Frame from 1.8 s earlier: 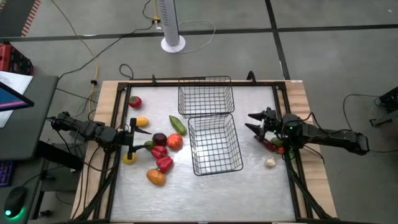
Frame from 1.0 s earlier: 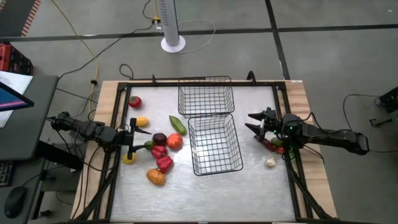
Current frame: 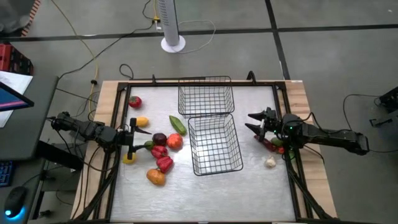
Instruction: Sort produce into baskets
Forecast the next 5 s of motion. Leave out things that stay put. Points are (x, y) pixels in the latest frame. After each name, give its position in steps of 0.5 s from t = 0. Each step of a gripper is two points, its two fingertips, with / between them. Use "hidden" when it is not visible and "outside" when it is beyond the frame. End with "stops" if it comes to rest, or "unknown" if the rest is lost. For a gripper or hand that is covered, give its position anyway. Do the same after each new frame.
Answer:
robot's left gripper: (152, 135)/(151, 145) (152, 135)/(151, 145) (152, 132)/(152, 142) (150, 133)/(148, 144) (149, 130)/(147, 140) (144, 116)/(145, 126) (131, 104)/(132, 113) (124, 106)/(124, 117) (141, 110)/(141, 120) (148, 112)/(149, 123) (149, 114)/(150, 124)
robot's right gripper: (245, 124)/(248, 115) (245, 124)/(248, 115) (245, 124)/(248, 115) (245, 124)/(248, 115) (245, 122)/(248, 116) (245, 122)/(248, 116) (248, 121)/(249, 113) (255, 118)/(255, 107) (253, 137)/(259, 128) (261, 144)/(268, 136) (261, 143)/(267, 135)

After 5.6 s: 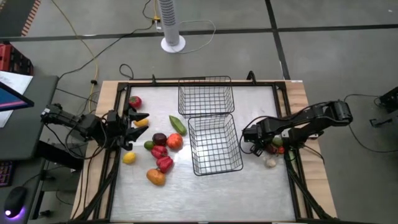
purple sweet potato: (267, 145) (264, 135) hidden hidden (211, 144) stops
robot's right gripper: (262, 145)/(266, 140) (257, 132)/(262, 127) (226, 125)/(230, 118) (222, 134)/(226, 124) (261, 155)/(266, 145) (266, 165)/(269, 152) (268, 169)/(270, 153) (272, 170)/(271, 154) (272, 165)/(272, 156) (262, 157)/(263, 148) (225, 159)/(226, 148)

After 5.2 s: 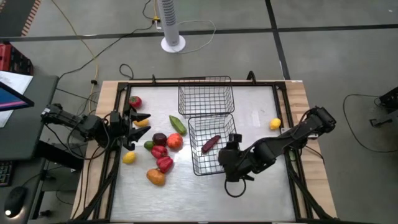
white garlic bulb: hidden (215, 152) (213, 153) (211, 154) (211, 154) (211, 154) (211, 154) (210, 154) (215, 162) (219, 169) (219, 169)
robot's left gripper: (151, 116)/(151, 127) (151, 116)/(151, 127) (151, 116)/(151, 127) (158, 127)/(158, 138) (161, 148)/(159, 159) (159, 152)/(158, 164) stops
robot's right gripper: (221, 161)/(222, 148) (242, 149)/(245, 136) (253, 145)/(257, 133) (264, 143)/(270, 133) (265, 144)/(272, 134) (265, 143)/(272, 131) (268, 146)/(275, 134) (273, 146)/(278, 134) (273, 145)/(277, 135) (272, 146)/(277, 136) (271, 149)/(277, 139)

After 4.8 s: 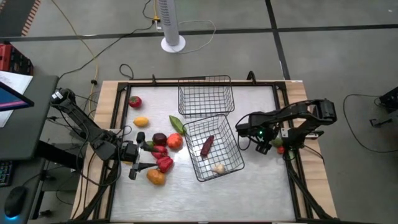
green lime: (277, 142) (277, 142) (277, 142) (277, 142) (277, 142) (278, 138) (272, 129) (262, 122) hidden hidden (210, 109)
robot's right gripper: (272, 146)/(277, 136) (272, 148)/(277, 138) (271, 146)/(276, 136) (272, 145)/(277, 136) (275, 147)/(279, 137) (278, 144)/(281, 138) (274, 134)/(279, 128) (242, 135)/(247, 128) (222, 148)/(225, 140) (208, 115)/(212, 107) (227, 106)/(233, 95)

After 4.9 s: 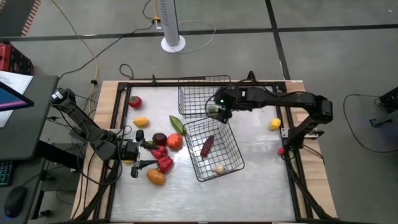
green lime: (213, 110) (198, 103) (197, 107) (197, 110) stops
yellow lemon: (275, 124) (275, 124) (275, 124) (275, 124) (275, 124) (275, 124) (272, 124) (268, 124) (257, 125) hidden (219, 95)
robot's right gripper: (218, 109)/(224, 98) (254, 107)/(263, 97) (268, 123)/(275, 112) (270, 126)/(277, 113) (272, 129)/(278, 115) (275, 129)/(279, 119) (273, 129)/(278, 119) (266, 128)/(272, 118) (237, 121)/(243, 111) (215, 102)/(222, 92) (215, 104)/(223, 92)

